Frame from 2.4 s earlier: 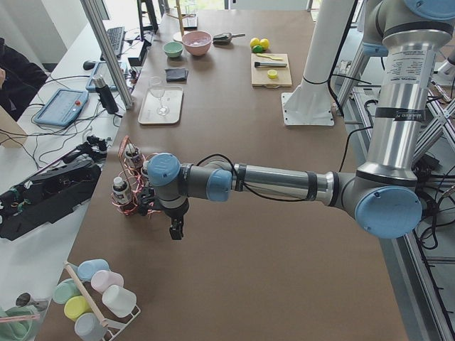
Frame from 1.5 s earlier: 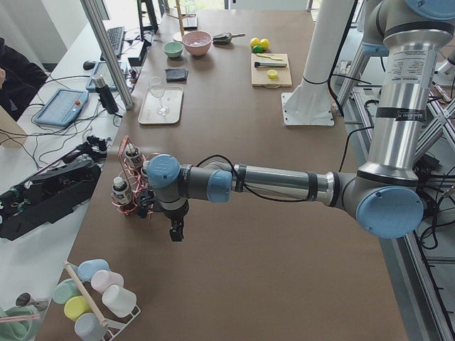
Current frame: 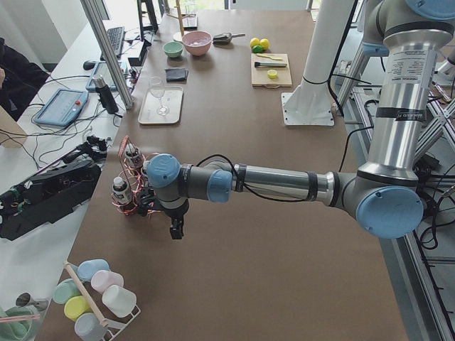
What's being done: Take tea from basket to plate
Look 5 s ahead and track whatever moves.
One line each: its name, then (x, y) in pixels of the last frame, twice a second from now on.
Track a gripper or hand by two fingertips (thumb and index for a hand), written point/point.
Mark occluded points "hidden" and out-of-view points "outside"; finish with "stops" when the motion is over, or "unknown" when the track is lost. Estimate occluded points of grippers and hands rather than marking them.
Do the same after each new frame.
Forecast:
robot's left gripper: (180, 235)/(183, 211) (180, 235)/(183, 210) (180, 235)/(183, 210) (180, 233)/(183, 209) (172, 222)/(178, 198) (145, 192)/(163, 174) (114, 167)/(142, 160) (99, 142)/(127, 142) (103, 143)/(129, 144) (109, 147)/(134, 148) (115, 151)/(129, 150)

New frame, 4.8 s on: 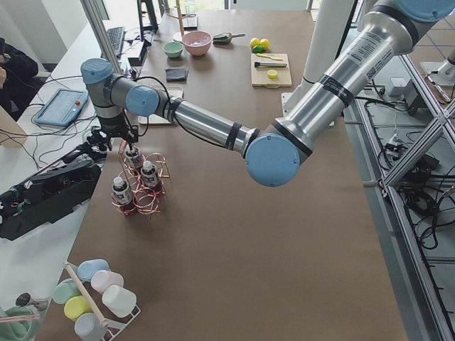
copper wire basket: (141, 184) (142, 183) (152, 170) (170, 146) (180, 135) (193, 119) (205, 107) (217, 100) (222, 96) (226, 94) (232, 92)
tea bottle with white cap: (134, 161) (132, 160) (139, 148) (157, 126) (168, 115) (181, 101) (193, 90) (207, 85) (212, 82) (216, 80) (223, 78)
tea bottle with white cap: (123, 195) (126, 195) (135, 183) (152, 160) (163, 148) (179, 131) (194, 118) (206, 111) (212, 106) (216, 102) (223, 101)
tea bottle with white cap: (151, 178) (152, 175) (161, 162) (176, 140) (187, 130) (200, 115) (213, 102) (224, 95) (229, 93) (233, 91) (239, 88)
human hand on the left: (4, 77)/(1, 85) (4, 78)/(1, 85) (6, 76)/(6, 82) (9, 71)/(12, 76) (5, 68)/(8, 73) (4, 69)/(5, 75) (3, 70)/(4, 75) outside outside outside outside
human hand on the right: outside outside outside (6, 67)/(2, 70) outside outside outside outside outside (1, 93)/(0, 102) (15, 98)/(16, 107)
robot's left gripper: (110, 149)/(133, 149) (121, 150)/(127, 150) (125, 133)/(131, 133) (146, 107)/(153, 107) (157, 94)/(164, 95) (174, 84)/(180, 84) (196, 68)/(201, 67) (207, 63)/(212, 63) (219, 59)/(224, 59) (223, 58)/(227, 57) (225, 59)/(230, 58)
robot's right gripper: (235, 6)/(234, 1) (235, 6)/(234, 1) (235, 6)/(234, 1) (235, 6)/(234, 1) (233, 7)/(233, 1) (230, 6)/(229, 0) (227, 8)/(227, 2) (222, 14)/(223, 8) (213, 24)/(215, 18) (213, 37)/(214, 31) (206, 52)/(208, 45)

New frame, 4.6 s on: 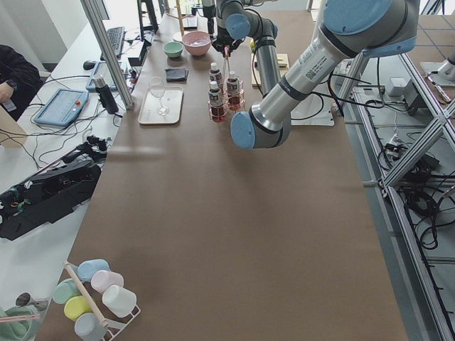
copper wire basket: (226, 94) (233, 92) stops
tea bottle with white cap: (216, 80) (224, 78) (225, 77) (223, 77) (223, 77) (224, 77) (223, 77) (224, 75) (224, 74) (221, 68) (216, 61)
tea bottle with white cap: (216, 102) (224, 101) stops
tea bottle with white cap: (233, 91) (240, 87) stops
human hand on the right: (1, 93)/(0, 102) (17, 98)/(18, 107) outside outside outside outside outside outside outside outside outside
robot's right gripper: (212, 39)/(213, 33) (205, 53)/(208, 47) (207, 56)/(213, 50) (211, 60)/(219, 54) (218, 67)/(225, 61) (217, 70)/(223, 64) (214, 71)/(220, 65) (217, 72)/(221, 67) (219, 69)/(222, 66) (219, 59)/(222, 56) (211, 45)/(215, 42)

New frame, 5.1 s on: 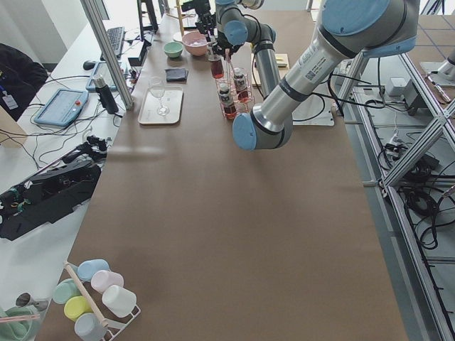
copper wire basket: (235, 92) (235, 92) (228, 92) (220, 92) (212, 95) (203, 108) (187, 125) (169, 143) (151, 156) (145, 162) (139, 168)
tea bottle with white cap: (215, 60) (200, 56) (188, 64) (176, 73) (167, 79) (168, 82) hidden hidden (167, 82) stops
tea bottle with white cap: (227, 101) (227, 101) (219, 102) (211, 102) (203, 106) (193, 120) (177, 139) (160, 160) (137, 172) (128, 177) (119, 182)
tea bottle with white cap: (241, 86) (241, 86) (234, 86) (227, 86) (219, 90) (209, 103) (193, 120) (177, 137) (161, 152) (153, 157) (146, 163)
human hand on the right: outside outside outside outside outside outside outside (22, 90)/(25, 98) (2, 74)/(1, 82) stops
robot's left gripper: (224, 60)/(229, 60) (224, 60)/(228, 60) (222, 57)/(226, 56) (218, 57)/(222, 56) (205, 60)/(210, 60) (193, 74)/(198, 73) (174, 94)/(180, 93) (156, 109)/(162, 108) (140, 118)/(146, 118) (127, 122)/(133, 124) (118, 127)/(125, 129)
robot's right gripper: (209, 43)/(213, 41) (187, 41)/(191, 39) (169, 50)/(173, 48) (163, 59)/(167, 57) (162, 67)/(165, 64) (162, 68)/(164, 66) (160, 67)/(165, 61) (176, 55)/(181, 48) (204, 42)/(207, 35) (223, 26)/(225, 19) (232, 13)/(233, 7)

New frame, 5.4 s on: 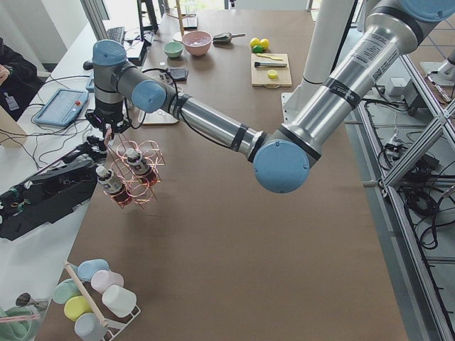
copper wire basket: (134, 172) (131, 175) (129, 178) (126, 180) (128, 180) (131, 179) (133, 179) stops
tea bottle with white cap: (113, 186) (110, 189) (107, 192) (105, 195) (107, 194) (110, 193) (112, 192) stops
tea bottle with white cap: (141, 167) (138, 170) (135, 173) (133, 176) (135, 175) (137, 174) stops
human hand on the left: (4, 68)/(8, 73) (4, 68)/(8, 73) (5, 68)/(9, 72) (5, 68)/(9, 72) (6, 68)/(6, 69) (6, 69)/(4, 67) stops
human hand on the right: (2, 75)/(0, 83) outside outside outside outside outside (19, 90)/(20, 96) outside outside outside outside
robot's left gripper: (108, 136)/(114, 137) (98, 143)/(105, 144) (96, 147)/(102, 148) (96, 147)/(103, 148) (98, 144)/(104, 146) (102, 144)/(108, 146) (106, 147)/(113, 148) (108, 148)/(120, 151) (102, 147)/(128, 152) (98, 138)/(125, 143) (106, 145)/(132, 138)

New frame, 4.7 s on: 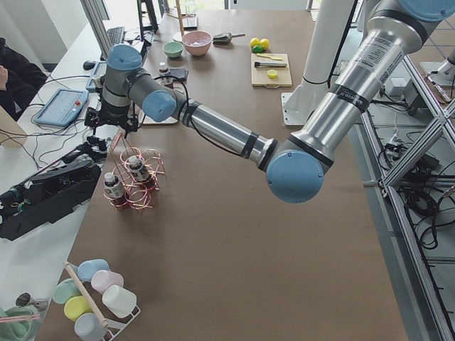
robot's left gripper: (96, 134)/(124, 137) (121, 158)/(142, 144) (144, 191)/(157, 171) (157, 217)/(166, 194) (166, 221)/(172, 197) (181, 256)/(185, 229) (183, 260)/(187, 233) (180, 251)/(183, 224) stops

